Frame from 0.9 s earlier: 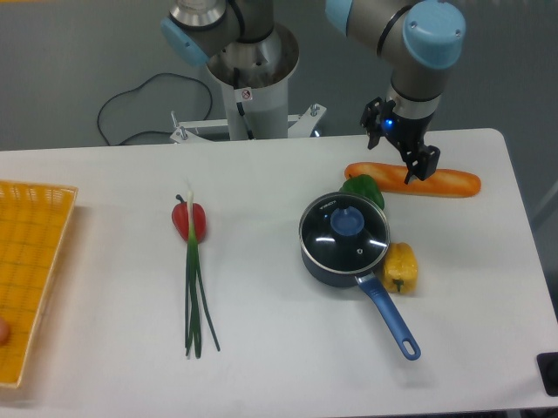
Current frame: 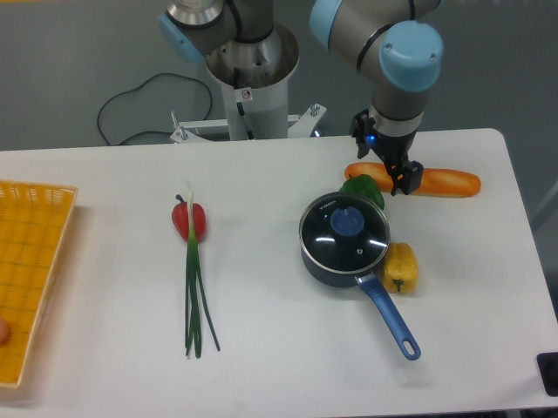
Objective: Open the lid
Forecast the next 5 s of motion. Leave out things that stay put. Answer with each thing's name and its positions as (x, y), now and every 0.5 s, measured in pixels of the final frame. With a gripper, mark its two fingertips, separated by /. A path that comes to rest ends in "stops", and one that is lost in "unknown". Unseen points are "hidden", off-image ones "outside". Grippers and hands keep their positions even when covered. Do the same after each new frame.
gripper: (394, 191)/(364, 157) (391, 192)/(361, 158) (377, 221)/(350, 185) (379, 238)/(353, 201) (351, 249)/(328, 211) (353, 247)/(330, 209) (359, 243)/(335, 206) (359, 241)/(335, 203) (357, 239)/(337, 208) (352, 234)/(342, 217) (352, 227)/(342, 211)

